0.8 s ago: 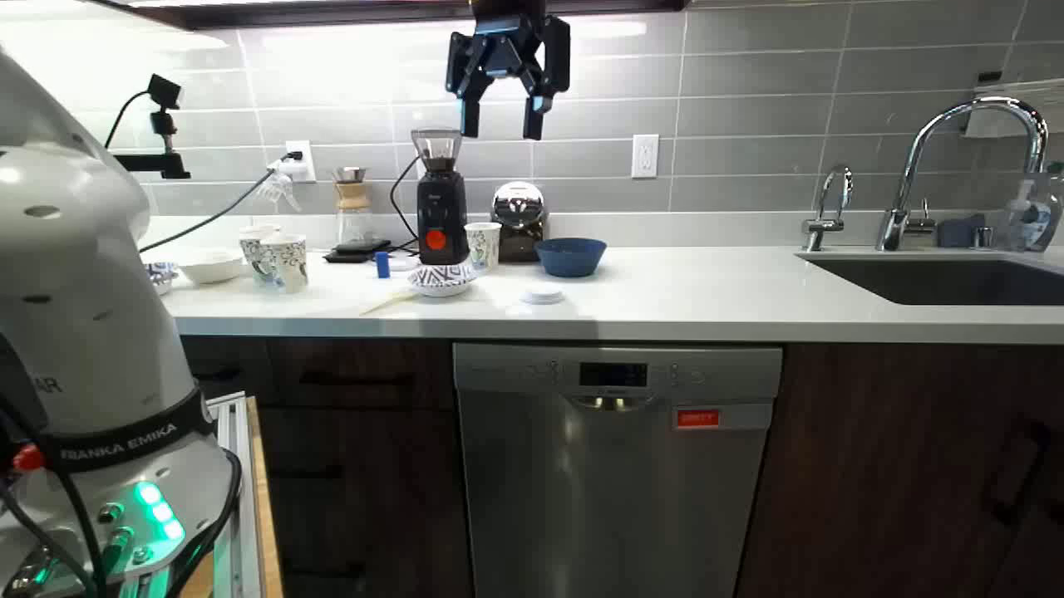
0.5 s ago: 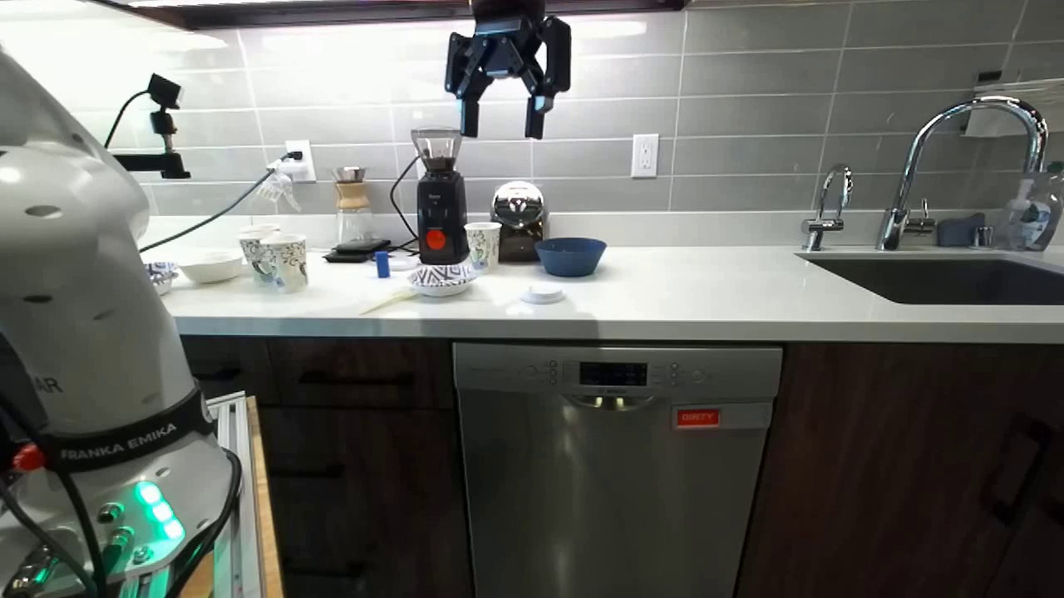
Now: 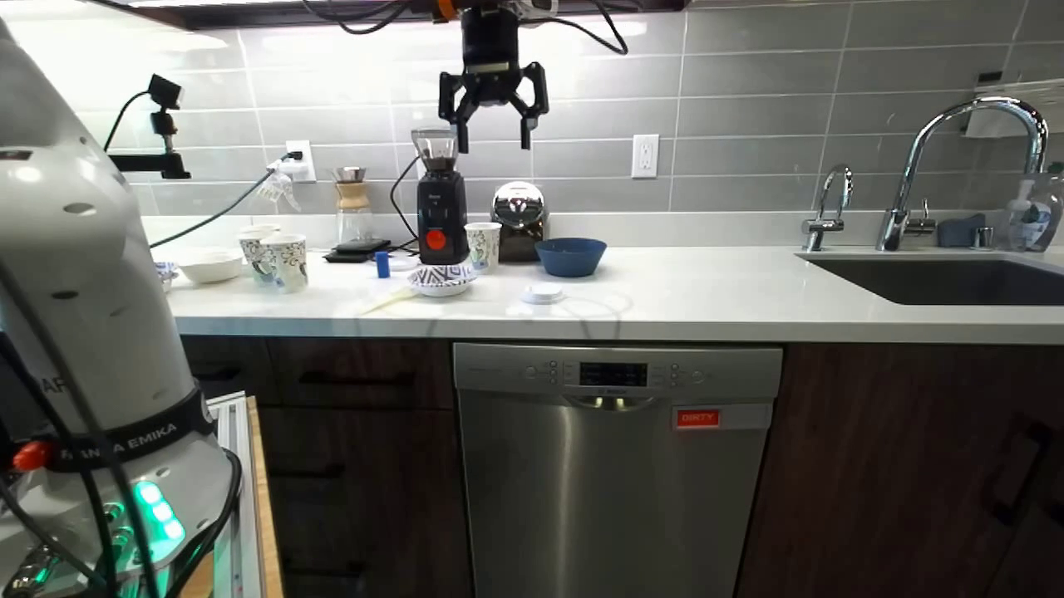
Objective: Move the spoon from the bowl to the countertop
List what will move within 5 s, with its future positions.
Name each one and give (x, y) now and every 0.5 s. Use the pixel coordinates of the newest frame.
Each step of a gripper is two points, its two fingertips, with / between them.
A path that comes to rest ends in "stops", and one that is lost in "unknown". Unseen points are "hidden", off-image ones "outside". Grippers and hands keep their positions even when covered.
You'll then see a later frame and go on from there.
gripper: (526, 149)/(469, 153) (507, 188)/(454, 194) (512, 210)/(462, 219) (502, 216)/(456, 226) (473, 235)/(435, 246) (463, 241)/(427, 251) (465, 251)/(428, 260) (457, 267)/(432, 274) (457, 275)/(438, 281) (460, 274)/(440, 281) (460, 284)/(444, 289)

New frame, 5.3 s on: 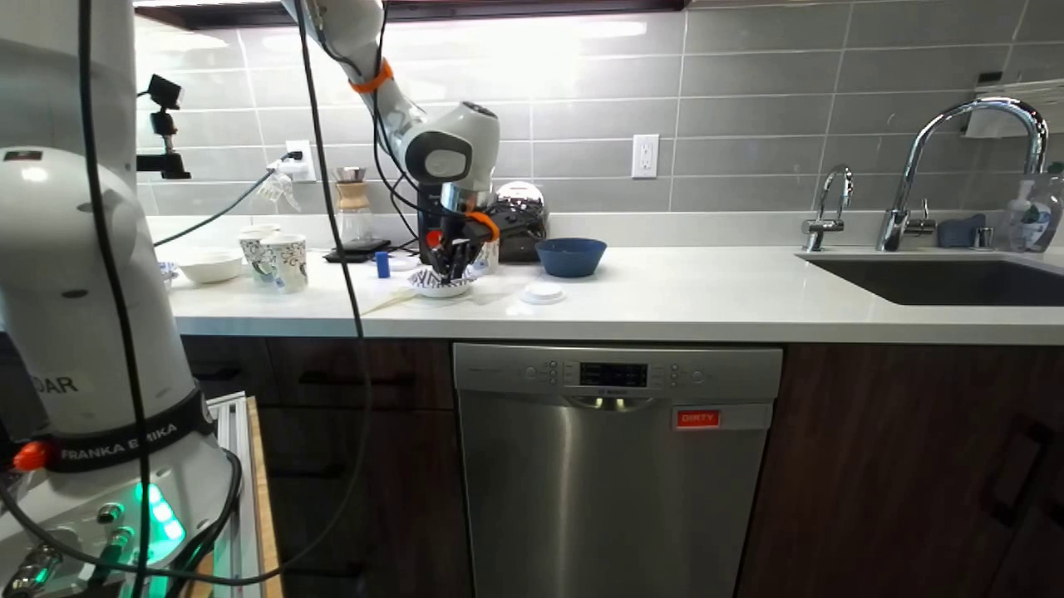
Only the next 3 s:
small cream plastic spoon: (449, 279) (453, 265) (471, 252) (480, 269) (492, 289) stops
gripper: (457, 283)/(447, 286) (456, 257)/(451, 258) (474, 242)/(468, 243) (495, 262)/(489, 262) (496, 279)/(491, 279) (500, 288)/(488, 287) (507, 269)/(473, 272)

